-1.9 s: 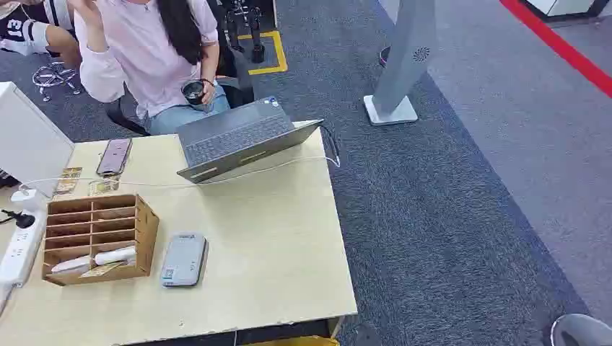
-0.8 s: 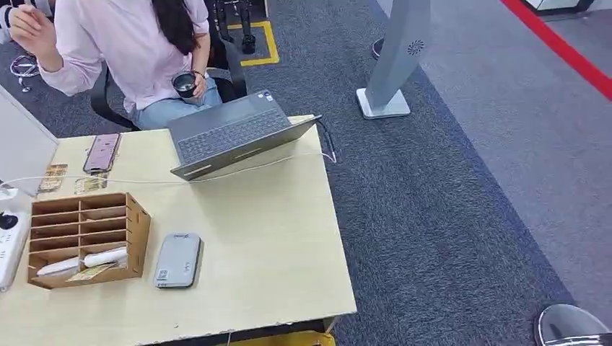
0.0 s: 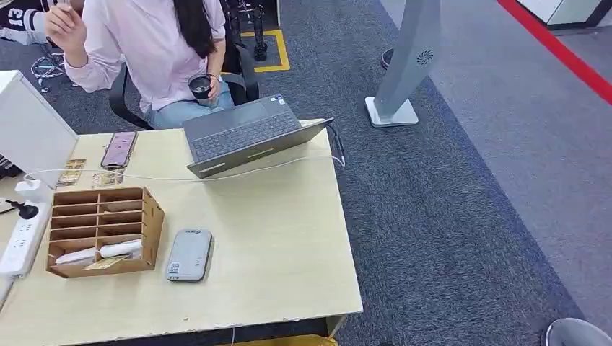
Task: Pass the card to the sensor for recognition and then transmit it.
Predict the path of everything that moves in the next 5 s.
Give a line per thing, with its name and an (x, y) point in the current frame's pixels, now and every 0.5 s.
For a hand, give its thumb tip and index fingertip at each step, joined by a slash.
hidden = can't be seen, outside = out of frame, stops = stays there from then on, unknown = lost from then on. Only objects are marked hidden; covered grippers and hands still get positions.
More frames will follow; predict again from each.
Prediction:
yellow printed card: (63, 4) (63, 5) (56, 16) (24, 54) (6, 122) (86, 126) (140, 127) (134, 121) (132, 120) (147, 147) (186, 206)
left robot hand: outside outside outside outside (34, 205)/(2, 184) (103, 158)/(64, 114) (151, 138)/(111, 74) (141, 126)/(130, 106) (140, 121)/(129, 114) (156, 146)/(142, 141) (194, 207)/(183, 202)
human hand on the left: (67, 9)/(55, 9) (65, 11)/(54, 11) (57, 21)/(45, 24) (29, 54)/(22, 59) (15, 113)/(17, 121) (92, 114)/(88, 121) (142, 115)/(133, 120) (144, 116)/(146, 130) (107, 123)/(97, 132) (107, 140)/(105, 148) (107, 140)/(105, 147)

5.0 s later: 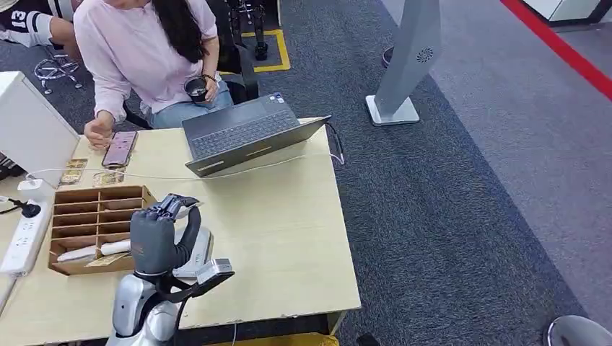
yellow printed card: (186, 206) (199, 220) (206, 240) (196, 246) (193, 243) (186, 238) (190, 240) (187, 233) (151, 157) (98, 92) (106, 102)
left robot hand: (194, 207)/(183, 202) (208, 223)/(204, 215) (215, 244)/(213, 237) (207, 249)/(203, 242) (201, 247)/(199, 239) (194, 242)/(191, 233) (197, 245)/(195, 236) (195, 238)/(192, 229) (163, 162)/(156, 154) (107, 97)/(99, 85) (110, 113)/(94, 83)
human hand on the left: (107, 140)/(105, 147) (106, 142)/(103, 153) (107, 143)/(103, 154) (109, 141)/(111, 148) (103, 140)/(108, 144) (101, 139)/(105, 144) (102, 139)/(106, 144) (102, 139)/(106, 144) (91, 118)/(100, 124) (104, 95)/(110, 111) (100, 101)/(98, 114)
background person's hand: outside outside outside (15, 66)/(5, 72) (30, 70)/(23, 75) (34, 67)/(27, 74) (37, 66)/(30, 74) (39, 66)/(32, 74) stops

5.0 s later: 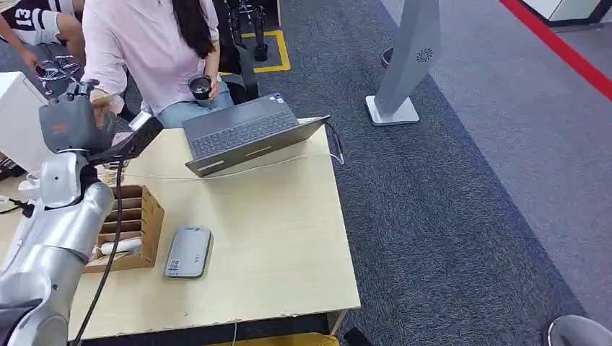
yellow printed card: (106, 102) hidden (86, 160) stops
gray cup with black rim: (202, 91) (200, 91) (199, 89) (193, 81) (191, 79) (188, 76) (187, 73) (187, 76) (186, 78) stops
metal spoon: hidden hidden hidden hidden (172, 75) (167, 72) (164, 62) (172, 64) (171, 66) stops
left robot hand: (110, 113)/(94, 83) (137, 138)/(102, 79) (159, 217)/(131, 172) (165, 274)/(148, 227) (137, 291)/(129, 242) (128, 282)/(118, 232) (129, 280)/(120, 231) (120, 280)/(106, 231) (118, 273)/(104, 224) (117, 266)/(101, 217) (117, 263)/(102, 216)
human hand on the left: (100, 101)/(98, 114) (99, 118)/(92, 126) (135, 98)/(133, 109) (176, 73)/(172, 81) (165, 70)/(164, 75) (157, 69)/(157, 75) (156, 59)/(156, 63) (166, 62)/(173, 61) (166, 64)/(173, 65) stops
human hand on the right: (202, 76)/(211, 98) (200, 76)/(209, 98) (199, 74)/(208, 94) (191, 63)/(192, 80) (189, 62)/(190, 80) (189, 59)/(189, 76) (189, 54)/(188, 73) (189, 61)/(189, 78) (188, 63)/(187, 80) (186, 65)/(185, 81) (184, 66)/(182, 81)

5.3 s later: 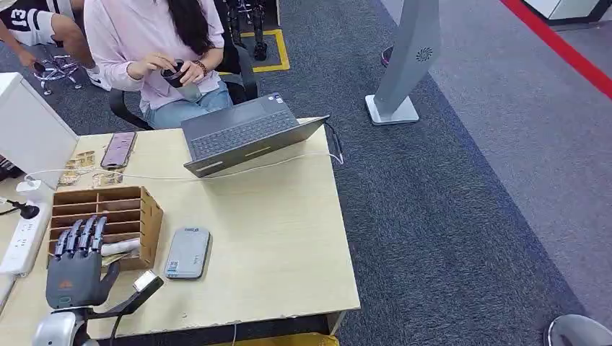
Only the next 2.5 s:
yellow printed card: (107, 260) (107, 261) (110, 260) (113, 259) (122, 216) (127, 179)
wooden compartment organizer: (105, 230) (102, 235) (99, 240) stops
gray cup with black rim: (182, 80) (182, 79) (175, 63) (167, 47) (166, 42) (168, 42)
metal spoon: (168, 68) (166, 69) (153, 48) (141, 27) (138, 19) (146, 26)
left robot hand: (117, 262)/(103, 217) (114, 260)/(112, 249) (115, 257)/(114, 245) (116, 254)/(117, 240) (119, 211)/(120, 198) (119, 174)/(120, 162)
human hand on the left: (167, 65)/(175, 69) (162, 65)/(169, 69) (142, 48)/(147, 52) (121, 32)/(124, 35) (121, 19)/(126, 21) (131, 19)/(139, 18)
human hand on the right: (183, 66)/(181, 81) (182, 66)/(181, 81) (176, 48)/(174, 64) (171, 30)/(166, 46) stops

